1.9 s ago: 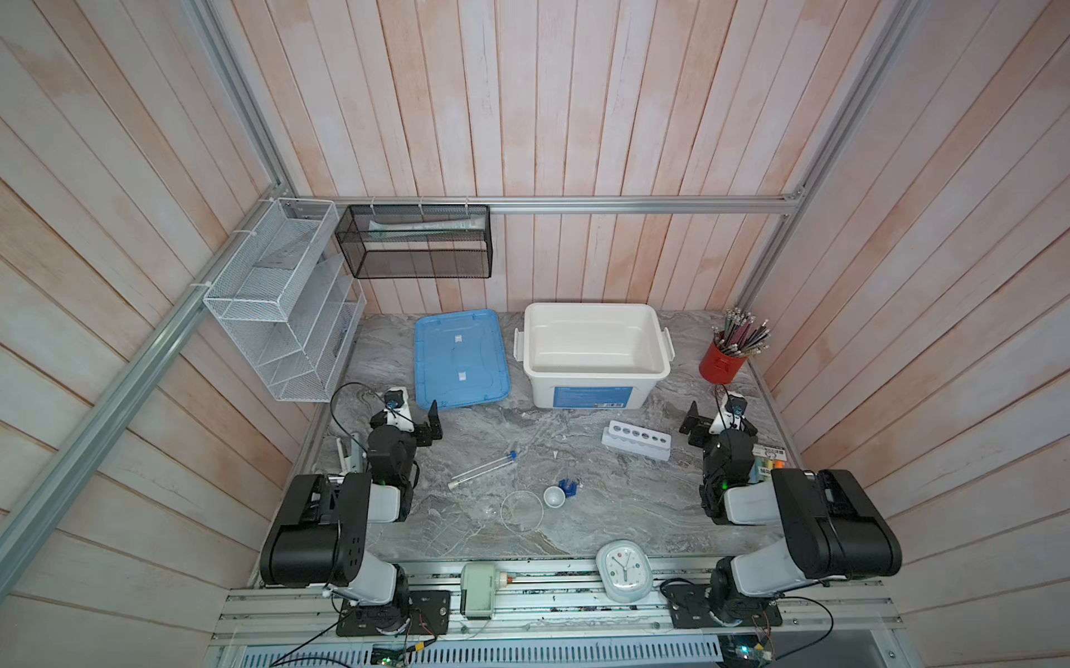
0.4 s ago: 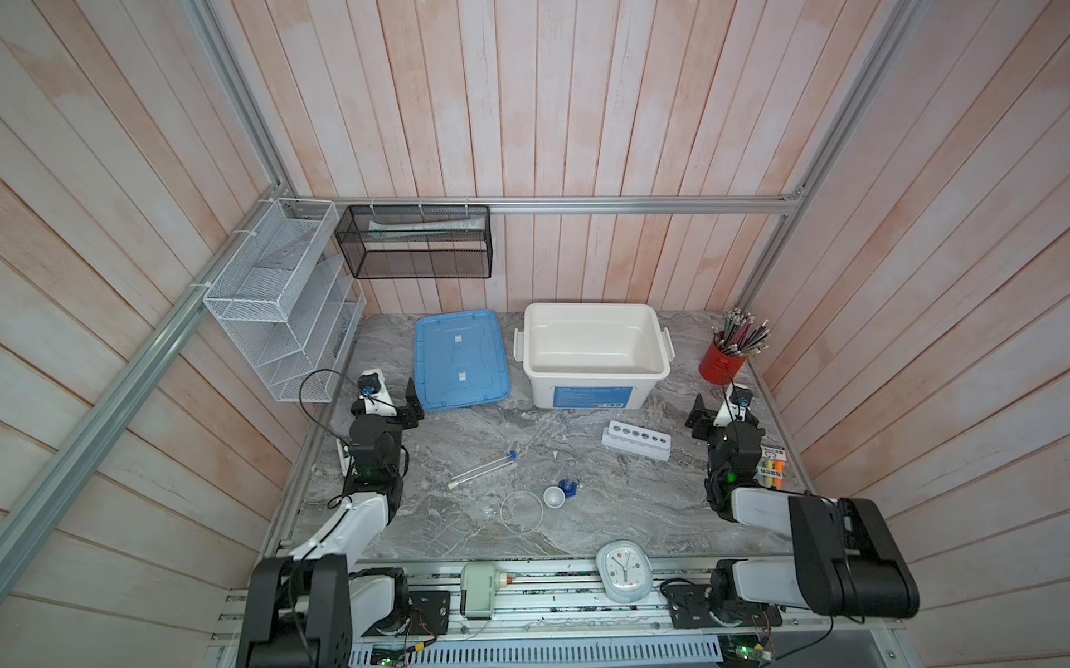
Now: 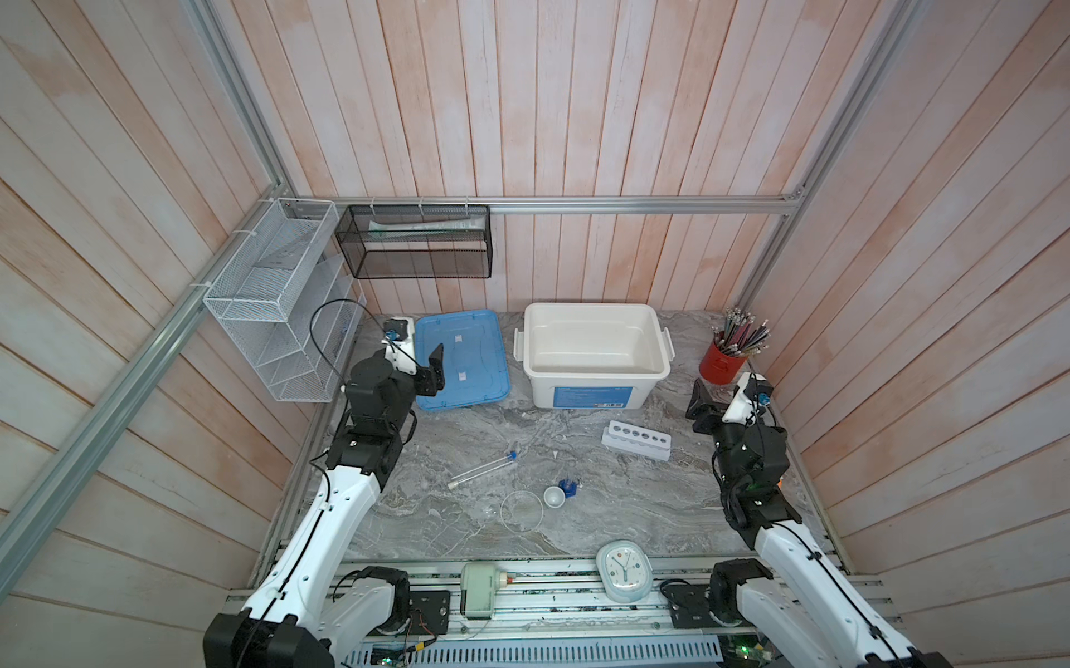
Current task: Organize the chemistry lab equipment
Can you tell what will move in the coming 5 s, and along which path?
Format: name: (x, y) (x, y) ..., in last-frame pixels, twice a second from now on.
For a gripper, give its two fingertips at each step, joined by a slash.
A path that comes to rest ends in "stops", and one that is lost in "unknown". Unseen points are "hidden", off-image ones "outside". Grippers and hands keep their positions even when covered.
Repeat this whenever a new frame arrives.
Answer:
test tube with blue cap: (485, 466) (485, 466) (485, 466) (485, 466) (485, 466) (487, 463) (487, 461) (485, 461) hidden hidden (522, 410)
robot's left gripper: (406, 344)/(441, 347) (464, 424)/(481, 438) (468, 442)/(482, 456) (476, 447)/(486, 461) (478, 452)/(486, 464) (481, 451)/(489, 462) (485, 452)/(490, 460) (487, 453)/(491, 457) (484, 444)/(486, 448) (490, 416)/(494, 420) (527, 405)/(530, 410)
robot's right gripper: (700, 380)/(736, 387) (693, 386)/(725, 391) (676, 392)/(705, 396) (672, 393)/(701, 397) (668, 397)/(697, 402) (668, 397)/(697, 402) (669, 399)/(697, 404) (670, 399)/(698, 404) (671, 398)/(699, 403) (667, 388)/(695, 389) (622, 391)/(643, 377)

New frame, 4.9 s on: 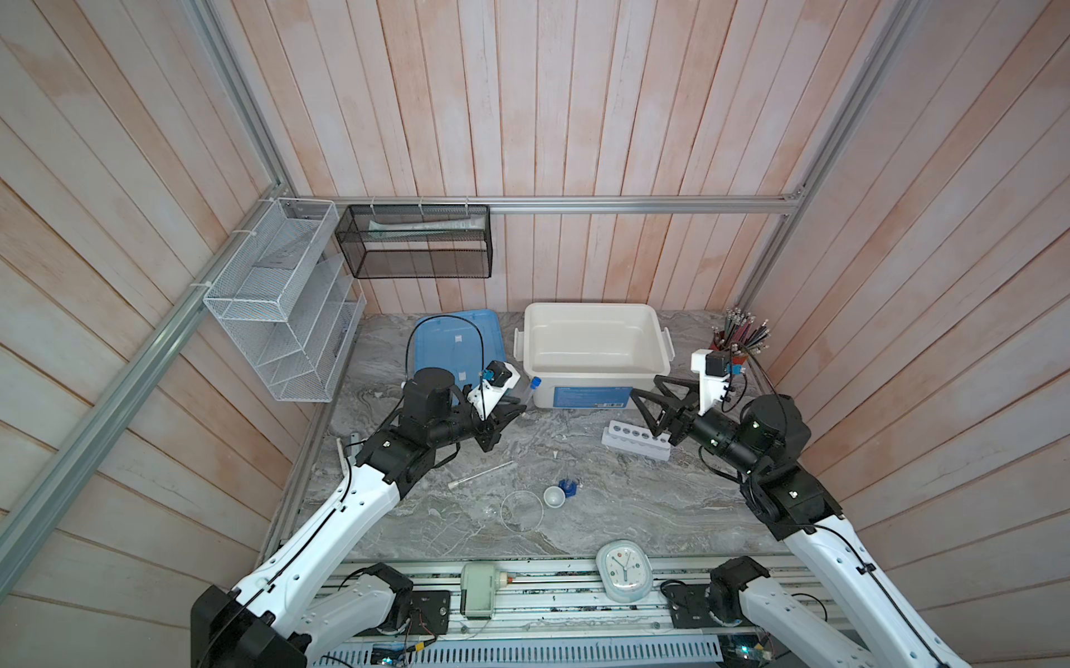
test tube with blue cap: (520, 409) (529, 412) (539, 416) (548, 419) (570, 414) (592, 409) (614, 404) (642, 409) (637, 411) (632, 413) (625, 417)
robot's left gripper: (521, 403)/(524, 408) (538, 415)/(541, 420) (540, 419)/(542, 425) (540, 419)/(542, 425) (540, 419)/(542, 424) (534, 410)/(544, 432) (490, 383)/(510, 403) (481, 385)/(503, 403) stops
robot's right gripper: (633, 390)/(655, 378) (557, 413)/(575, 393) (548, 406)/(562, 390) (544, 402)/(552, 391) (543, 402)/(548, 396) (546, 399)/(551, 395) (609, 378)/(616, 376) (640, 386)/(647, 385) (643, 392)/(650, 392) (630, 392)/(637, 392) (622, 394)/(629, 394)

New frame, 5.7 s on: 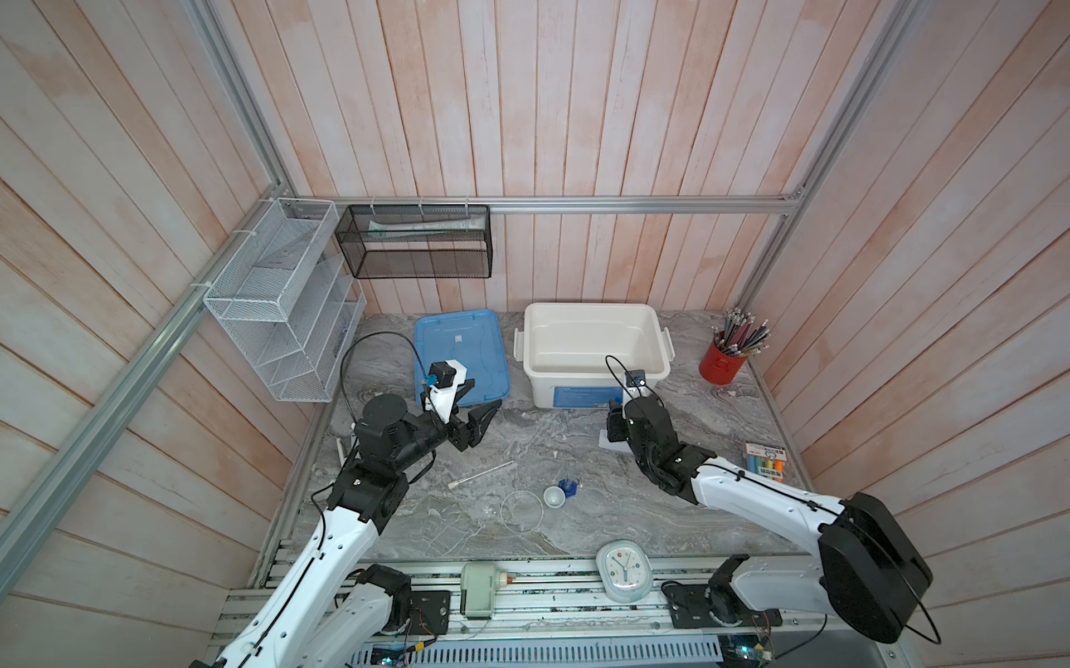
robot's left gripper: (475, 382)/(500, 402) (473, 386)/(499, 405) (474, 409)/(495, 428) (451, 463)/(465, 480) (451, 469)/(464, 486) (451, 479)/(461, 494) (451, 484)/(460, 497) (453, 474)/(461, 487) stops
robot's right gripper: (611, 401)/(628, 399) (618, 392)/(640, 391) (644, 371)/(671, 367) (623, 400)/(646, 392) (613, 404)/(634, 397) stops

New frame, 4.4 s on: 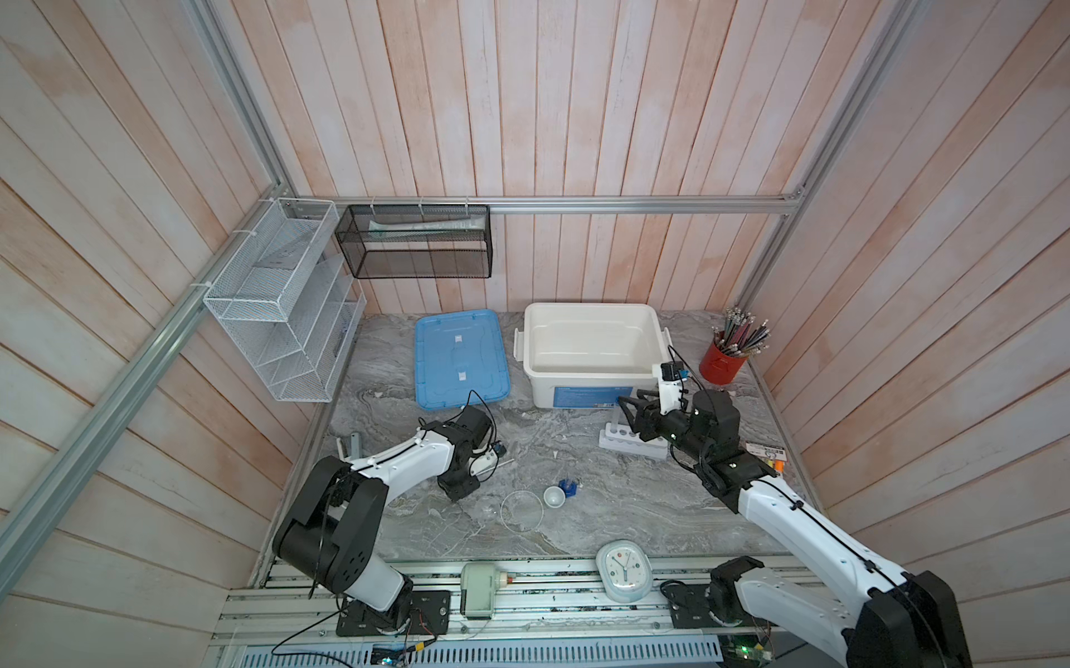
test tube with white stopper: (483, 474) hidden hidden hidden hidden (538, 478) (537, 478) (535, 478) (534, 478) (539, 458) (549, 426)
robot's left gripper: (455, 481)/(459, 489) (457, 479)/(460, 485) (468, 451)/(472, 457) (483, 458)/(487, 465) (485, 469)/(487, 476) (500, 477)/(501, 485) (499, 474)/(499, 481) (499, 472)/(499, 479) (494, 472)/(494, 479) (494, 448)/(499, 481) (463, 386)/(499, 407)
robot's right gripper: (620, 398)/(637, 393) (617, 400)/(634, 396) (612, 396)/(629, 390) (586, 399)/(603, 380) (564, 446)/(573, 426) (544, 464)/(550, 443) (533, 479)/(537, 459) (526, 481)/(529, 466) (522, 484)/(522, 477) (520, 474)/(521, 468) (545, 422)/(549, 416)

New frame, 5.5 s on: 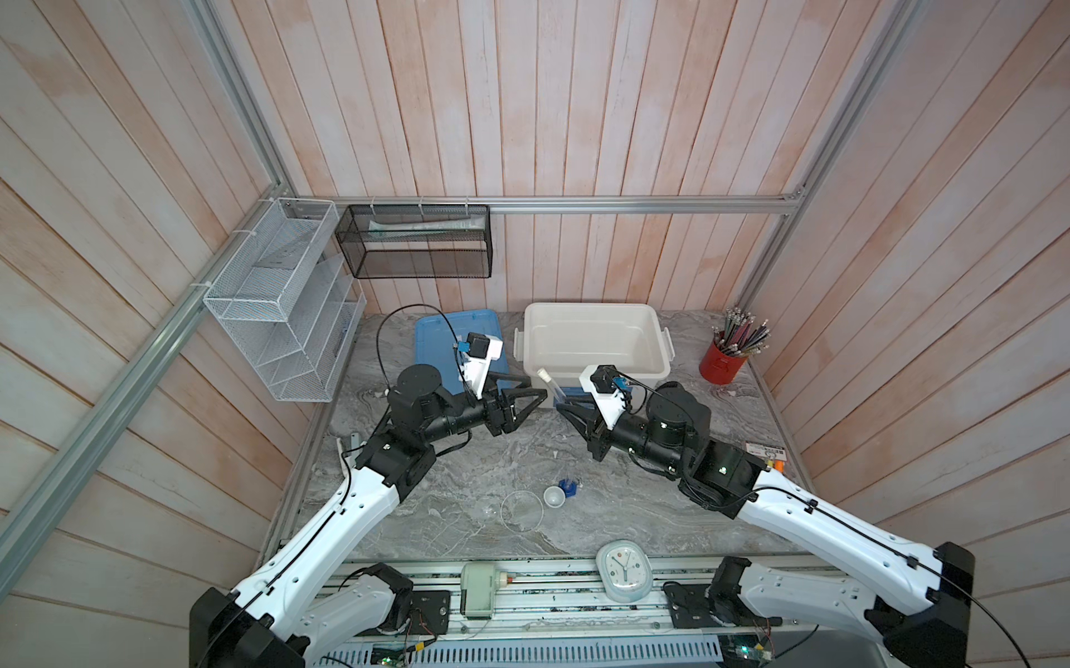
test tube with white stopper: (558, 394) (558, 396) (558, 397) (558, 399) (563, 410) (570, 425) (574, 433) (575, 434) (583, 436) (637, 424) (655, 424)
robot's left gripper: (531, 380)/(546, 393) (540, 380)/(548, 392) (545, 379)/(549, 385) (555, 384)/(558, 388) (568, 387)/(572, 393) (576, 407)/(578, 413) (578, 421)/(579, 428) (580, 420)/(580, 427) (575, 406)/(580, 430) (526, 375)/(542, 399) (461, 370)/(488, 383)
robot's right gripper: (558, 405)/(563, 399) (551, 403)/(555, 397) (548, 404)/(553, 398) (551, 408)/(557, 400) (574, 413)/(585, 400) (572, 434)/(578, 420) (571, 440)/(575, 428) (570, 434)/(572, 428) (580, 429)/(583, 423) (630, 414)/(636, 411) (657, 413)/(664, 413)

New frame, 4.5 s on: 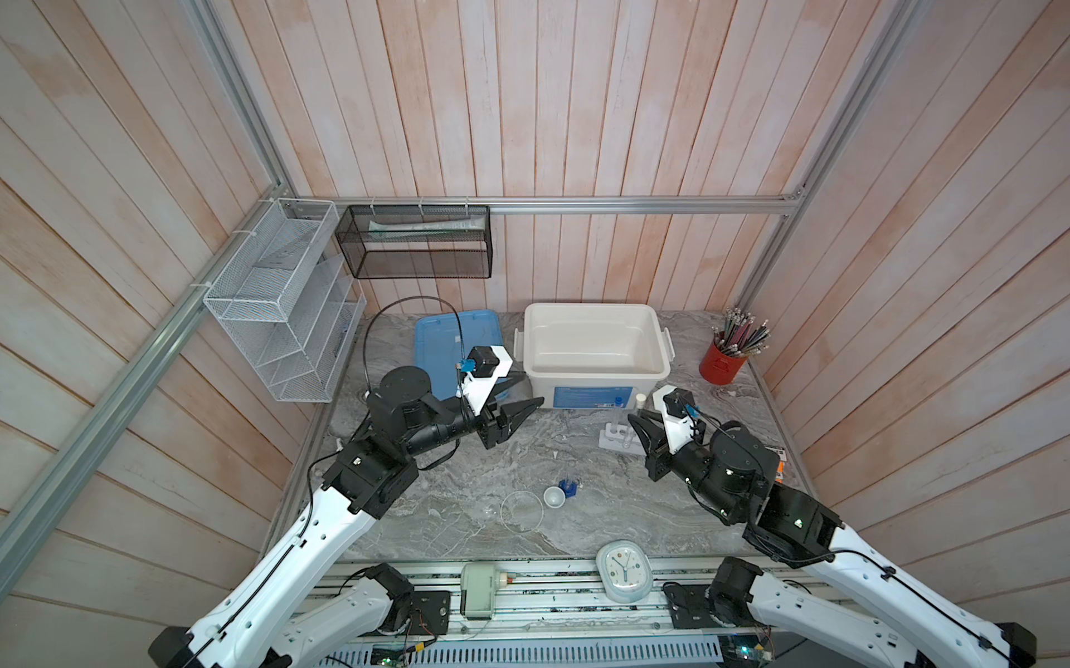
test tube with white stopper: (637, 424) (655, 424) (659, 423) (648, 421) stops
robot's left gripper: (526, 375)/(542, 399) (461, 370)/(488, 383) (431, 378)/(459, 388) (424, 387)/(452, 396) (426, 388)/(453, 396) (427, 388)/(454, 397) (427, 388)/(454, 397) (426, 388)/(453, 397) (437, 391)/(463, 402) (470, 383)/(492, 396) (471, 388)/(492, 401)
robot's right gripper: (630, 414)/(636, 411) (657, 413)/(664, 413) (650, 411)/(656, 411) (644, 406)/(650, 407) (642, 407)/(648, 408) (640, 410)/(646, 411) (637, 413)/(643, 414) (636, 413)/(643, 413) (655, 392)/(672, 394) (638, 379)/(660, 374) (569, 449)/(591, 430)

